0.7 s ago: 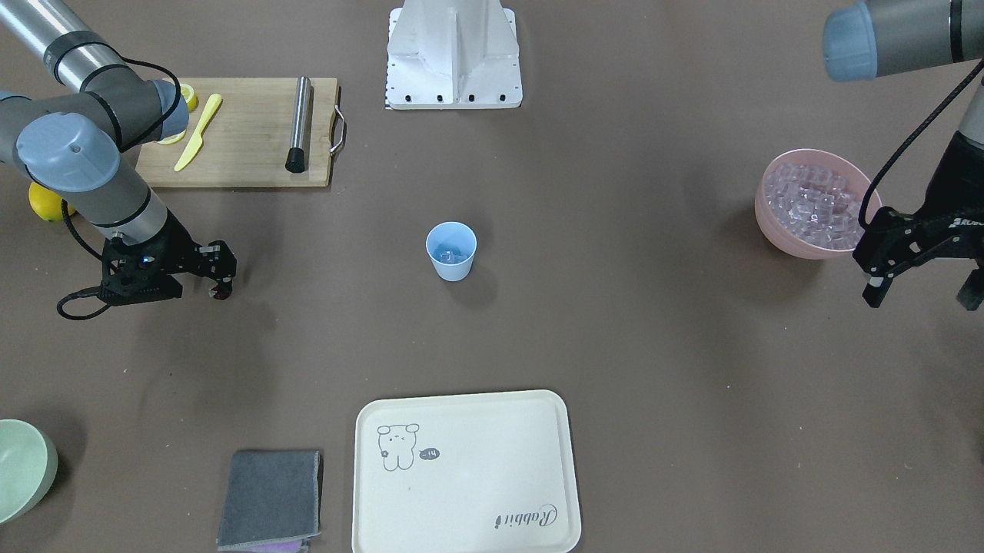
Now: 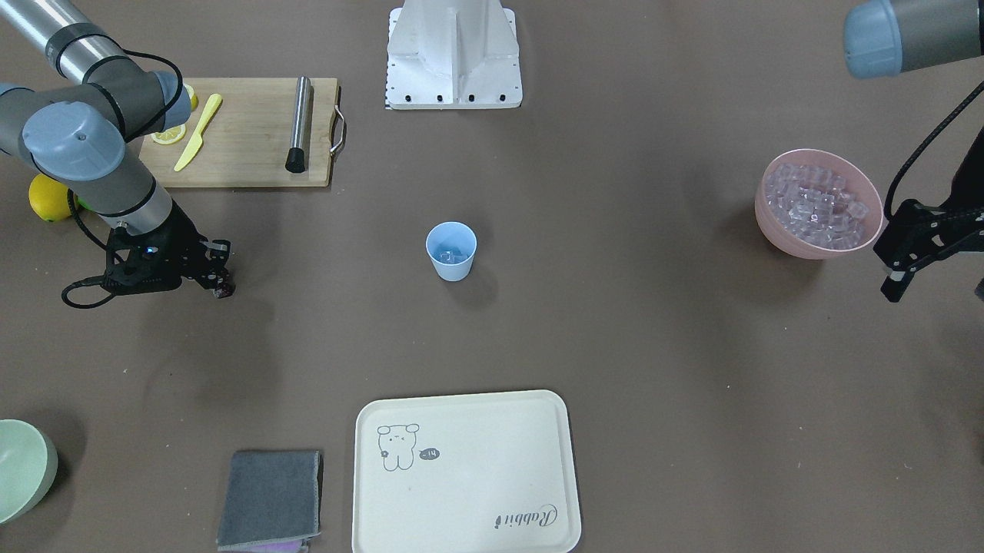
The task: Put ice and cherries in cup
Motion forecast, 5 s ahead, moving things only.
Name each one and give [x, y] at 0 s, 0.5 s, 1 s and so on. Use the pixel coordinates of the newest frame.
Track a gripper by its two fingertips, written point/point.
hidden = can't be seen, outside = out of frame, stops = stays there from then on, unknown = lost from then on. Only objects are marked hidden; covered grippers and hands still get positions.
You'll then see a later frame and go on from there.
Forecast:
dark red cherry: [224, 289] [280, 271] [335, 254] [391, 236] [429, 235] [466, 235] [461, 243] [456, 249] stops
robot's left gripper: [980, 299]/[891, 296] [980, 298]/[892, 295] outside/[901, 297] outside/[975, 266] outside outside outside outside stops
robot's right gripper: [219, 285]/[207, 286] [219, 280]/[218, 280] [269, 263]/[268, 264] [373, 231]/[372, 232] [439, 207]/[437, 208] [459, 226]/[458, 226] [455, 241]/[454, 242] [453, 237]/[434, 243] [418, 209]/[357, 223] [204, 235]/[128, 248] outside

